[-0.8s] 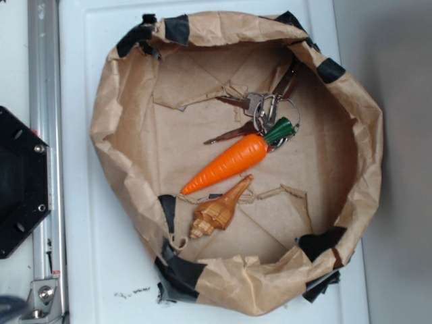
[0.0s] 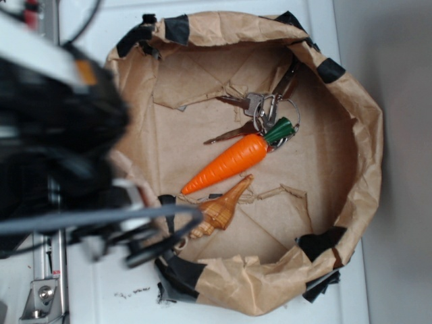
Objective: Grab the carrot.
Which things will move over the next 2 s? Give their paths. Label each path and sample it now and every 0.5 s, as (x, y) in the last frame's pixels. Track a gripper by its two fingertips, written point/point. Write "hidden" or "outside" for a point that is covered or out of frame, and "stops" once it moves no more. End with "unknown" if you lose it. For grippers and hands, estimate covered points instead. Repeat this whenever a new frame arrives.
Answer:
orange toy carrot: (236, 158) (236, 158) (239, 162) (237, 162) (227, 153)
robot's right gripper: (94, 124)/(116, 211) (201, 139)/(239, 196) (221, 147)/(252, 196) (238, 155)/(255, 191) (237, 136)/(251, 185)

